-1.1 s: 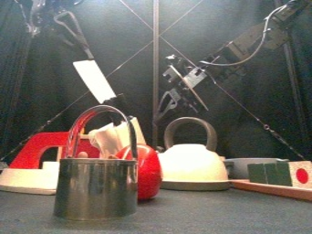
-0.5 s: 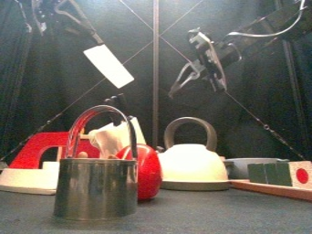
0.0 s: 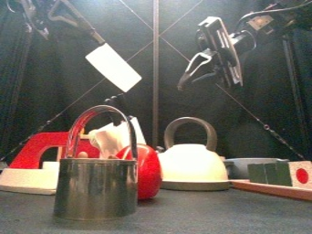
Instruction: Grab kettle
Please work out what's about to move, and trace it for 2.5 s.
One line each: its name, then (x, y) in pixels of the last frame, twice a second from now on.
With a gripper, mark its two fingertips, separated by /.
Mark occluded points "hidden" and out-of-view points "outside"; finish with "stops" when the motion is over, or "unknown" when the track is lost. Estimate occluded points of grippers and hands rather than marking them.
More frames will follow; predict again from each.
toy cleaver with black handle: (109, 63) (109, 61) (106, 65) (103, 71) (100, 77) (100, 80)
left gripper: (95, 32)/(91, 36) (90, 28)/(86, 33) (87, 31)/(83, 36) (85, 36)/(81, 42) (83, 41)/(79, 47) (83, 44)/(79, 50)
right gripper: (178, 87)/(182, 89) (187, 95)/(191, 97) (192, 104)/(200, 107) (190, 111)/(206, 116) (189, 119)/(209, 125) (188, 130)/(198, 132)

